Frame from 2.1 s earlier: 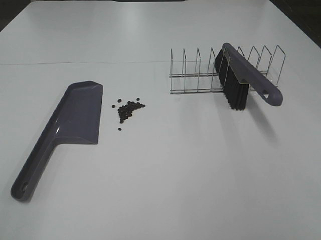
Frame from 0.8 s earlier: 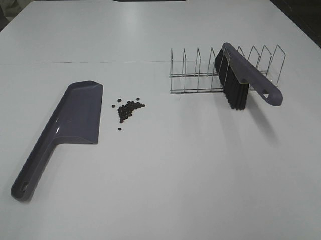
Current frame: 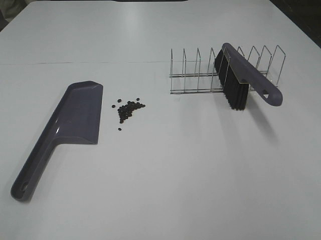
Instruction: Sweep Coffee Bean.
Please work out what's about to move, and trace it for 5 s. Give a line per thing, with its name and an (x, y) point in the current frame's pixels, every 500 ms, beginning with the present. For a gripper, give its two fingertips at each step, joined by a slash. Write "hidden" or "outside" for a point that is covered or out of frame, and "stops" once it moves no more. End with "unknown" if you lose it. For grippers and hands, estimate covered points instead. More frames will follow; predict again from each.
left gripper: outside outside outside outside outside outside (3, 142)/(43, 143) (14, 150)/(62, 151) (28, 153)/(61, 154) (38, 151)/(54, 152) (37, 152)/(53, 153)

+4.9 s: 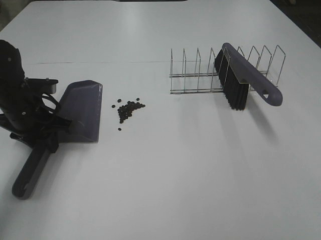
purple-grey dustpan: (64, 129) (62, 132) stops
purple-grey brush with black bristles: (243, 78) (243, 78) (243, 78) (243, 78) (243, 78) (243, 78) (243, 78) (243, 78) (245, 77) (251, 67) (217, 82)
left gripper: (38, 151)/(54, 152) (35, 155)/(52, 156) (32, 158)/(49, 160) (32, 158)/(49, 160) (32, 158)/(49, 160) (32, 158)/(49, 160) (31, 159)/(49, 161) (31, 159)/(49, 161) (31, 159)/(49, 161) (31, 159)/(49, 161) (34, 157)/(51, 159)
right gripper: outside outside outside outside (255, 67)/(309, 71) (227, 62)/(271, 64) (218, 75)/(257, 72) (223, 81)/(250, 77) (233, 79)/(247, 76) (234, 71)/(250, 68) (202, 87)/(217, 82)

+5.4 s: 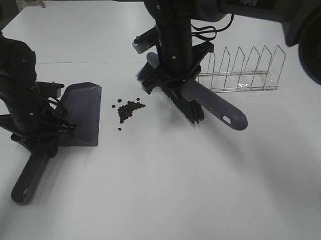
purple-grey dustpan: (63, 133) (64, 132) (66, 132) (67, 132) (67, 132) (67, 132) (67, 132) (67, 132) (67, 132) stops
purple-grey brush with black bristles: (189, 93) (180, 93) (175, 98) (169, 103) (157, 124) (118, 130) (105, 129) (112, 115) (128, 90) (156, 87) (212, 119)
dark coffee beans: (127, 110) (127, 110) (127, 110) (127, 110) (125, 111) hidden hidden (76, 125) stops
right gripper: (177, 100)/(191, 94) (169, 101)/(182, 95) (163, 106)/(176, 100) (158, 110)/(171, 104) (145, 128)/(160, 122) (105, 134)/(122, 130) (92, 132)/(110, 128) (101, 116)/(118, 113) (117, 94)/(134, 89) (141, 91)/(158, 86) (187, 122)/(208, 114)

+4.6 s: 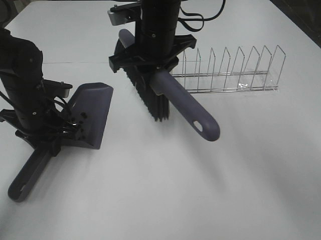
purple-grey dustpan: (68, 132) (70, 131) (72, 131) (75, 131) (75, 131) (75, 131) (75, 131) (75, 131) (75, 131) (76, 130) (87, 124)
purple-grey brush with black bristles: (161, 86) (223, 121) (267, 124) (280, 111) (269, 100) (257, 90) (247, 82) (244, 81) (241, 80) stops
dark coffee beans: (73, 126) (75, 126) (76, 126) (78, 126) (78, 126) (78, 126) (78, 126) (78, 126) (78, 126) (78, 125) (87, 122)
left gripper: (38, 154)/(55, 156) (40, 154)/(57, 156) (42, 154)/(59, 156) (45, 154)/(62, 156) (45, 154)/(62, 157) (45, 154)/(62, 157) (45, 154)/(62, 157) (45, 154)/(62, 157) (45, 154)/(62, 157) (47, 153)/(64, 155) (59, 147)/(76, 149)
right gripper: (146, 91)/(163, 85) (199, 124)/(220, 116) (248, 127)/(269, 120) (263, 114)/(282, 108) (254, 103)/(271, 99) (243, 93)/(259, 90) (233, 83)/(249, 81) (229, 73)/(249, 72) (225, 62)/(248, 63) (227, 44)/(254, 46) (247, 33)/(279, 37)

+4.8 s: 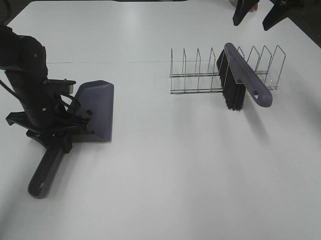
purple-grey dustpan: (78, 127) (100, 119) (104, 119) (107, 119) stops
dark coffee beans: (79, 125) (99, 117) (102, 118) stops
left gripper: (50, 151)/(67, 153) (74, 141)/(90, 142) (72, 143)/(97, 145) (67, 144)/(101, 148) (27, 108)/(64, 108) (4, 97)/(23, 95) outside outside outside outside outside
right gripper: (235, 25)/(265, 30) (264, 43)/(300, 48) (278, 35)/(312, 40) (292, 28)/(320, 33) (314, 61)/(320, 66) outside outside outside outside outside outside

